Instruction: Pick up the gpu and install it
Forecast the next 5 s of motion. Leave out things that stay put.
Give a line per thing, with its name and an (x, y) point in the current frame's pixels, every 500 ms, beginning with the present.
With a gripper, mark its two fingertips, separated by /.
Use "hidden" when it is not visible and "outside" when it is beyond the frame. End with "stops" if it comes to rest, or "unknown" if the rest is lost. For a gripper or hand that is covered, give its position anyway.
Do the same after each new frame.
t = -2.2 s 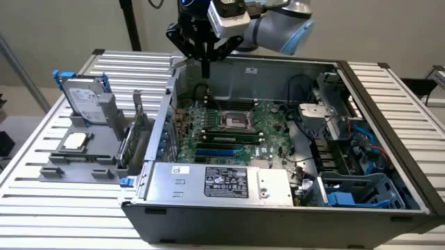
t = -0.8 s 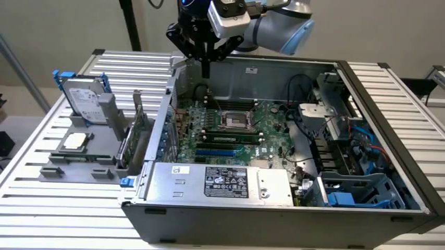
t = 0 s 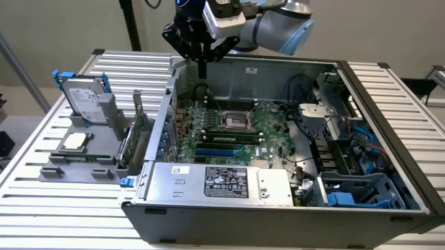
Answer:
gripper: (203, 75)/(203, 75) (193, 78)/(192, 78) (181, 82)/(181, 82) (169, 84)/(168, 84) (156, 85)/(156, 85) (144, 87)/(144, 87) (132, 88)/(132, 88) (120, 89)/(120, 89) (114, 88)/(114, 88) stops

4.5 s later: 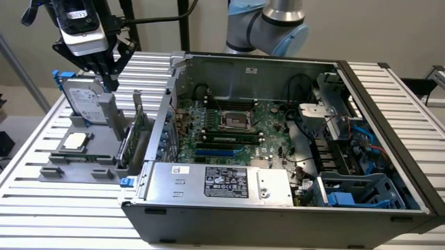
gripper: (114, 88)/(114, 88) (114, 88)/(114, 88) (114, 88)/(114, 88) (114, 88)/(113, 88) (120, 89)/(108, 88) (124, 89)/(103, 88) (125, 93)/(104, 92) (125, 97)/(105, 95) (126, 101)/(106, 99) (127, 105)/(107, 103) (128, 108)/(109, 107)

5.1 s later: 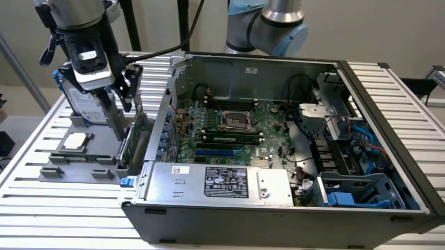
gripper: (128, 109)/(109, 107) (129, 112)/(110, 111) (130, 116)/(111, 114) (131, 119)/(113, 118) (132, 123)/(114, 121) (133, 126)/(115, 124) (133, 129)/(116, 127) (135, 131)/(117, 130) (136, 134)/(118, 133) stops

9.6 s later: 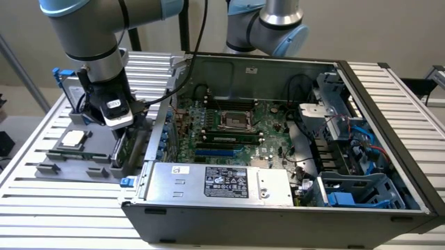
green graphics card: (128, 134) (127, 133) (127, 133) (126, 131) (123, 127) (121, 122) (118, 118) (118, 112) (118, 106) (118, 99) (119, 93)
gripper: (129, 135)/(121, 135) (129, 135)/(122, 135) (129, 134)/(121, 133) (128, 131)/(120, 131) (127, 127)/(119, 127) (125, 120)/(116, 120) (122, 113)/(114, 112) (120, 105)/(111, 104) (117, 96)/(109, 96) (117, 89)/(108, 88) (118, 83)/(109, 82)

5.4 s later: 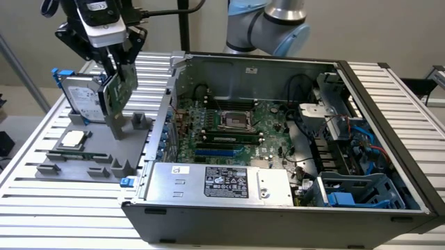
green graphics card: (119, 87) (125, 81) (133, 76) (143, 73) (154, 69) (164, 68) (176, 67) (190, 67) (203, 69) (216, 72) (229, 75)
gripper: (123, 78)/(114, 77) (128, 72)/(119, 71) (135, 66)/(126, 65) (146, 61)/(136, 60) (158, 58)/(148, 58) (170, 57)/(161, 56) (182, 57)/(173, 56) (195, 57)/(186, 57) (207, 58)/(198, 57) (219, 60)/(210, 59) (231, 64)/(222, 63)

